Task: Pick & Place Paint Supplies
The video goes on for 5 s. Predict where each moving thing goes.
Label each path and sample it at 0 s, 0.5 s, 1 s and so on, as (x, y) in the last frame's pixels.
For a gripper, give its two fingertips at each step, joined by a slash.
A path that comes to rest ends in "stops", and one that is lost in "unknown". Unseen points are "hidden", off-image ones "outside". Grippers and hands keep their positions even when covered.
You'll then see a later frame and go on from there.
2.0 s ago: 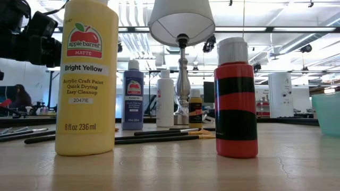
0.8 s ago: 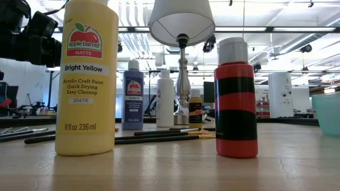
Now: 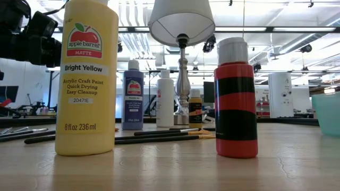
right gripper: outside outside outside outside outside outside (217, 9)/(249, 10) (215, 25)/(239, 23) (223, 38)/(229, 37) (219, 44)/(229, 47) (225, 39)/(235, 41)

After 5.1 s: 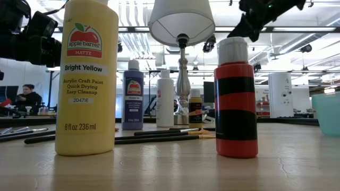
right gripper: (227, 37)/(236, 39) (231, 33)/(240, 33) (229, 38)/(240, 44) (231, 38)/(239, 43) (232, 38)/(238, 41) (230, 40)/(237, 45) (228, 43)/(237, 48) (233, 64)/(243, 67) (240, 89)/(250, 91) (242, 105)/(251, 106) (242, 119)/(251, 120)

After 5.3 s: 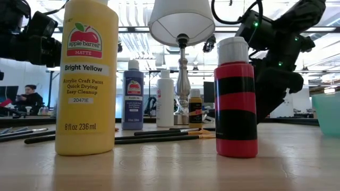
black-handled paintbrush: (201, 129) (202, 129) (204, 128) (206, 124) (209, 73) (200, 25) (179, 14) (169, 8) (168, 1) hidden hidden
right gripper: (242, 127)/(251, 128) (243, 128)/(250, 128) (244, 128)/(250, 128) (245, 126)/(249, 127) (244, 79)/(247, 81) (233, 37)/(235, 40) (211, 25)/(213, 28) (204, 15)/(206, 18) (200, 5)/(203, 8) outside outside
left gripper: (96, 59)/(98, 64) (96, 59)/(98, 64) (96, 59)/(98, 64) (96, 59)/(98, 64) (96, 59)/(98, 64) (96, 59)/(98, 63) (98, 44)/(98, 53) (102, 20)/(102, 33) (105, 3)/(105, 13) outside outside

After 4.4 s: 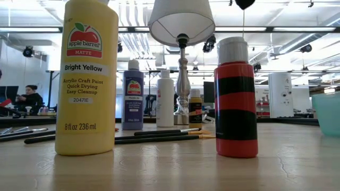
right gripper: outside outside outside outside outside outside outside outside (224, 44)/(231, 47) (225, 57)/(232, 59) (227, 69)/(233, 72)
left gripper: outside outside outside outside outside outside outside outside (154, 7)/(154, 11) (135, 17)/(136, 21) (116, 27)/(118, 30)

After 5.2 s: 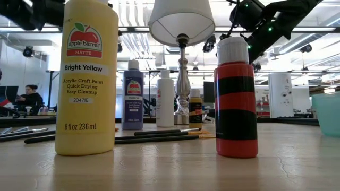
left gripper: (109, 31)/(110, 34) (100, 43)/(103, 46) (96, 55)/(99, 58) (94, 65)/(97, 68) (93, 74)/(96, 77) (93, 82)/(96, 85) (91, 85)/(98, 89) (92, 71)/(98, 75) (93, 56)/(98, 61) (93, 43)/(99, 49) (95, 34)/(100, 41)

